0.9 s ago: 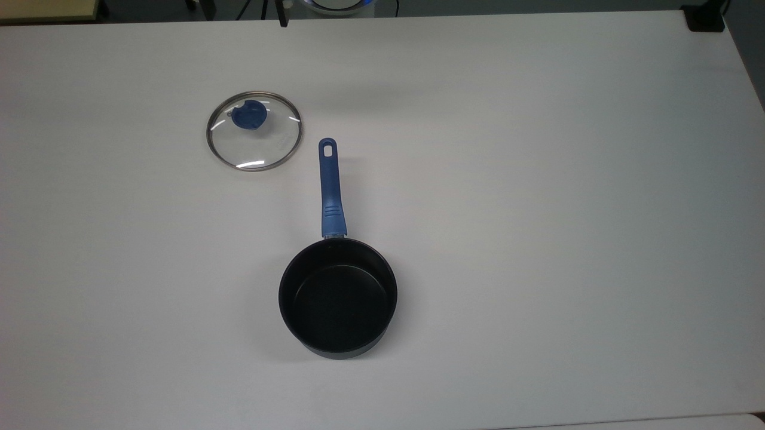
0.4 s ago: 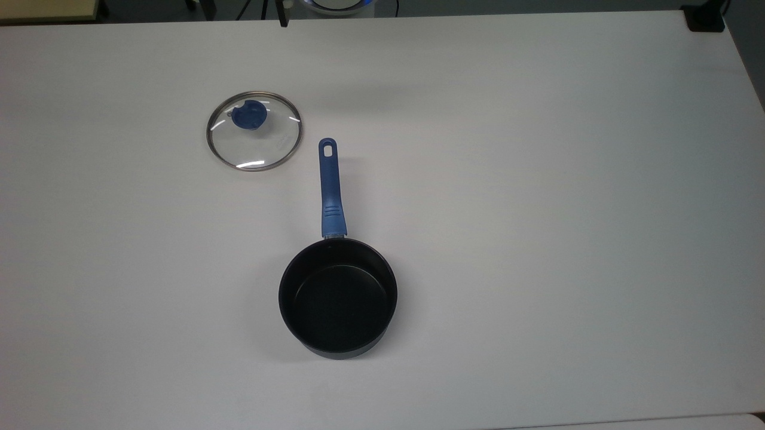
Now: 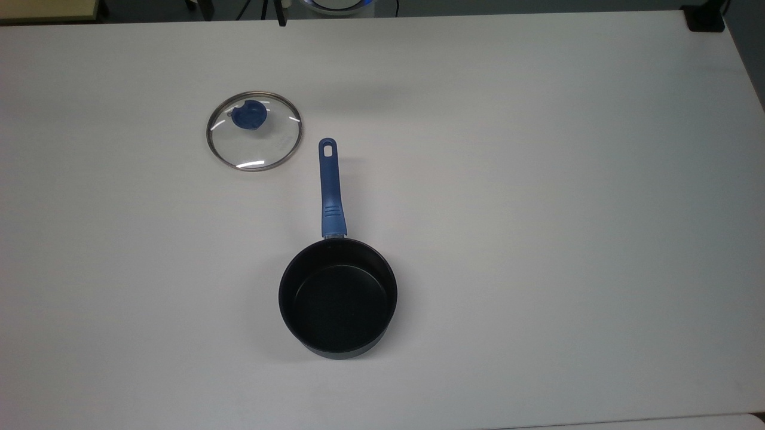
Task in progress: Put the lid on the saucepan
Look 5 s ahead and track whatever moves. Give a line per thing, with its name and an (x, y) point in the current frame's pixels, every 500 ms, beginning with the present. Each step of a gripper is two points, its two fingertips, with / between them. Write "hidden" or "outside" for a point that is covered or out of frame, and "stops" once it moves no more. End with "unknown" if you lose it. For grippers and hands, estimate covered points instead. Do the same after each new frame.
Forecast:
glass lid with blue knob: (255, 130) (255, 130) (255, 130) (253, 131) (252, 129) (239, 105) (233, 111) (276, 191) (303, 242) (319, 264) (322, 278)
robot gripper: (209, 20)/(283, 26) (196, 52)/(264, 42) (208, 94)/(265, 79) (222, 119)/(265, 104) (229, 122)/(265, 109) (214, 96)/(255, 84) (204, 96)/(253, 87) (250, 170)/(301, 172) (283, 212)/(329, 222) (304, 228)/(342, 245) (308, 241)/(342, 260)

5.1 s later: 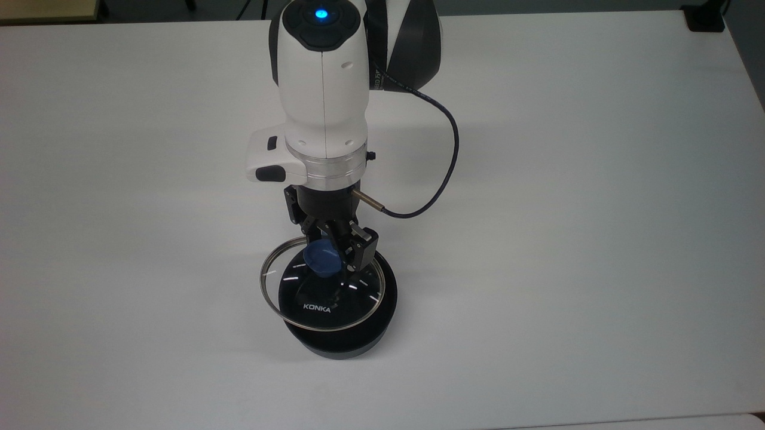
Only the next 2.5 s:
robot gripper: (310, 244)/(342, 264) (313, 246)/(346, 267) (320, 249)/(355, 271) (314, 237)/(363, 271) (293, 167)/(348, 201) (259, 51)/(322, 80)

